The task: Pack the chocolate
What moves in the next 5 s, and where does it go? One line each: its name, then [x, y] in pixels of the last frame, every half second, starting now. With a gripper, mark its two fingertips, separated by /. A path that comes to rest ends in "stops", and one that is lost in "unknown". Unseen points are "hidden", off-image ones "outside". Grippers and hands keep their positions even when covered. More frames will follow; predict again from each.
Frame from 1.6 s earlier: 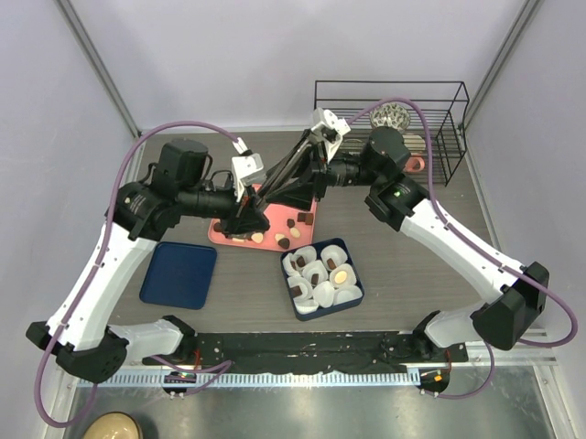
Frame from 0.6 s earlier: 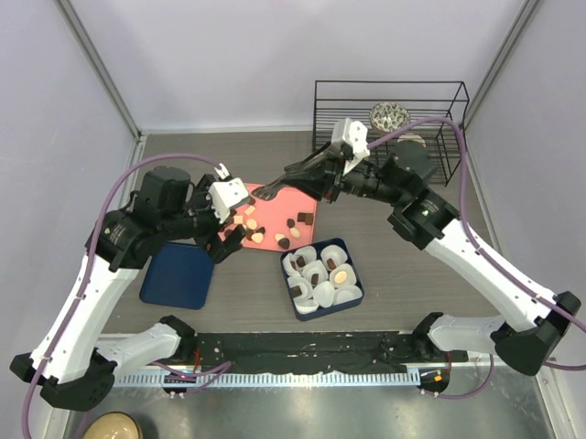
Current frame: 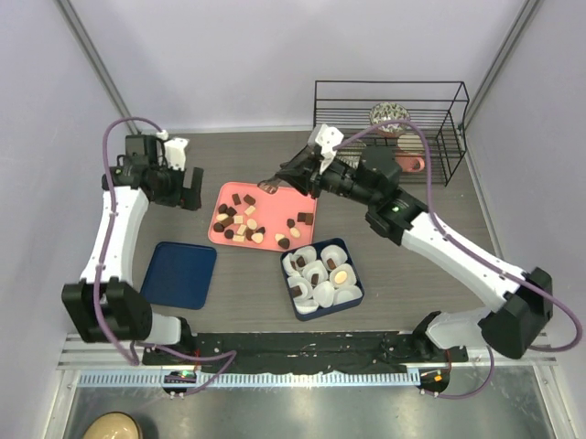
metal tongs: [289, 172] [271, 174] [254, 176] [253, 180] [252, 182] [253, 183] [261, 184] [287, 185] [312, 228] [322, 275] [320, 275]
brown rectangular chocolate: [249, 199] [249, 199] [249, 199] [249, 199] [249, 199] [249, 199] [253, 198] [273, 196] [294, 244] [306, 296] [306, 299]
robot's left gripper: [170, 198]/[202, 205] [177, 211]/[204, 212] [179, 217]/[206, 218] [178, 217]/[206, 219] [178, 217]/[205, 219] [178, 218]/[205, 221] [176, 220]/[204, 223] [175, 220]/[203, 224] [175, 223]/[203, 226] [179, 221]/[207, 225] [179, 220]/[208, 225]
robot's right gripper: [278, 171]/[281, 165] [260, 177]/[263, 173] [245, 172]/[250, 167] [244, 178]/[253, 169] [242, 179]/[252, 169] [243, 180]/[250, 173] [247, 180]/[250, 177] [276, 174]/[281, 170] [306, 240]/[309, 235] [309, 276]/[312, 271] [306, 276]/[309, 269]

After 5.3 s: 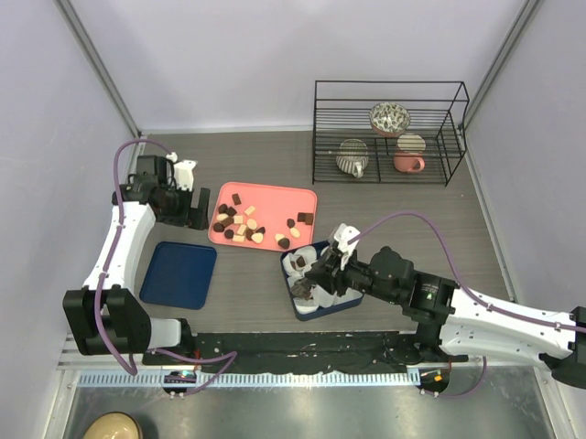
metal tongs: [320, 272] [320, 274] [298, 244] [268, 197] [246, 179] [240, 182] [246, 184] [284, 179] [322, 229] [333, 259] [323, 248]
brown rectangular chocolate: [236, 198] [236, 198] [236, 198] [236, 198] [236, 198] [236, 198] [243, 197] [274, 190] [308, 244] [323, 281] [326, 291]
robot's right gripper: [306, 272]/[310, 266] [305, 277]/[313, 265] [296, 261]/[302, 251] [254, 194]/[261, 186] [234, 174]/[245, 164] [229, 180]/[240, 171] [236, 180]/[242, 176] [267, 177]/[273, 171] [315, 227]/[322, 222] [322, 258]/[328, 253] [319, 268]/[330, 259]

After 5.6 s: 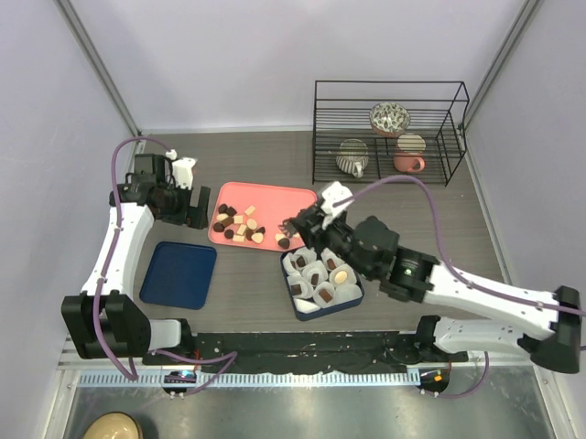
metal tongs: [304, 220] [263, 189] [248, 186] [252, 194] [255, 196] [300, 194] [328, 216] [340, 248] [360, 252] [399, 222] [391, 239]
white rectangular chocolate: [250, 210] [250, 210] [250, 210] [250, 210] [251, 209] [286, 206] [316, 232] [336, 272] [347, 294] stops
robot's right gripper: [293, 216]/[301, 209] [250, 184]/[257, 178] [239, 183]/[252, 172] [243, 193]/[255, 183] [247, 192]/[254, 186] [286, 185]/[295, 180] [341, 237]/[350, 233] [342, 255]/[354, 249] [349, 251]/[361, 246] [406, 209]/[415, 210] [385, 232]/[398, 231]

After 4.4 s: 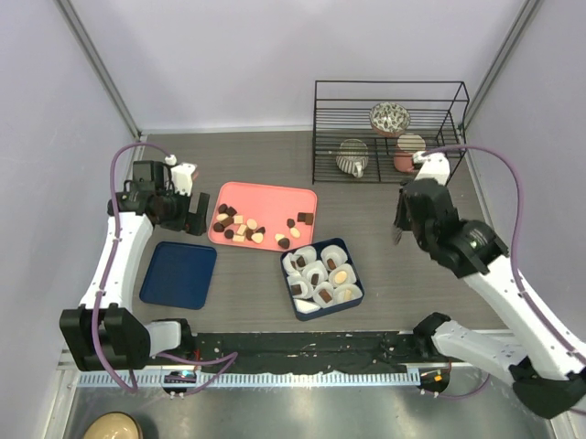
metal tongs: [402, 216] [388, 239] [397, 238] stops
dark blue square lid: [179, 275] [179, 275] [179, 275] [179, 275] [180, 275] [181, 274] [183, 263] [202, 237] [260, 229] [280, 250] [292, 260]
robot's left gripper: [175, 221]/[205, 229] [175, 222]/[206, 230] [182, 232]/[211, 244] [192, 254]/[218, 272] [204, 260]/[218, 271] [215, 269]/[216, 271] [206, 270]/[207, 270] [214, 224]/[215, 225] [263, 260]/[263, 260] [283, 286]/[282, 286] [285, 288]/[284, 288]
robot's right gripper: [398, 207]/[408, 207] [385, 229]/[394, 228] [383, 234]/[412, 230] [401, 196]/[429, 201] [405, 185]/[421, 187] [389, 183]/[404, 183] [377, 182]/[392, 181] [321, 215]/[343, 197] [327, 222]/[341, 192] [331, 249]/[333, 216] [314, 265]/[310, 242]

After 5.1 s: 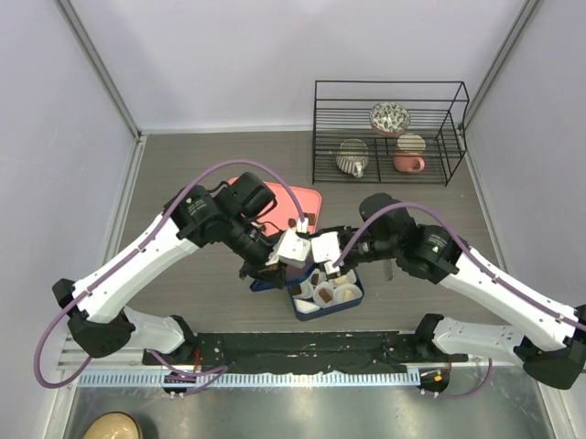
dark blue square lid: [292, 260] [282, 254] [311, 244] [317, 259] [321, 263] [321, 268] [321, 273] [322, 274] [322, 275] [318, 275] [310, 275]
robot's left gripper: [285, 287]/[285, 287] [265, 239]/[264, 245] [200, 177]/[223, 204] [207, 195]/[229, 219] [215, 207]/[235, 231] [217, 213]/[237, 238] [229, 232]/[247, 258] [243, 244]/[257, 268] [259, 266]/[266, 290] [265, 263]/[272, 287] [252, 253]/[260, 274]
robot's right gripper: [312, 264]/[308, 245] [311, 263]/[310, 259] [323, 245]/[324, 244] [334, 245]/[334, 247] [336, 257]/[337, 259] [339, 262]/[341, 264] [341, 267]/[350, 273] [348, 264]/[360, 270] [379, 260]/[380, 260] [371, 286]/[371, 286] [363, 296]/[363, 296]

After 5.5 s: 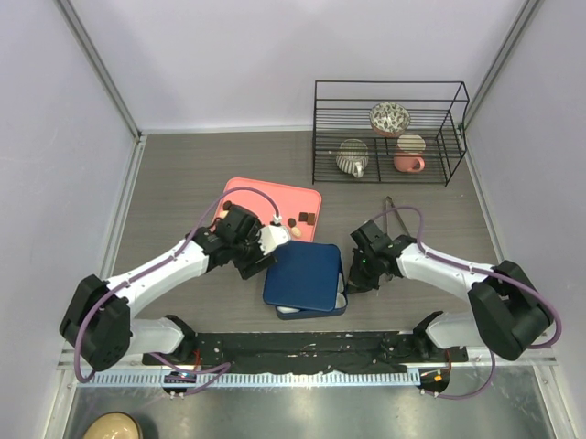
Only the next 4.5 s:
robot's left gripper: [250, 249]/[259, 269] [253, 251]/[262, 271] [262, 265]/[268, 285] [262, 273]/[267, 294] [269, 275]/[272, 296] [267, 279]/[270, 299] [260, 264]/[265, 282] [262, 263]/[267, 280] [261, 267]/[266, 283] [260, 268]/[265, 283]
robot's right gripper: [347, 291]/[347, 291] [348, 284]/[348, 284] [348, 287]/[348, 287] [347, 285]/[347, 285] [346, 285]/[346, 285] [352, 282]/[352, 282] [356, 247]/[356, 247] [345, 244]/[345, 244] [342, 242]/[342, 242] [355, 247]/[355, 247]

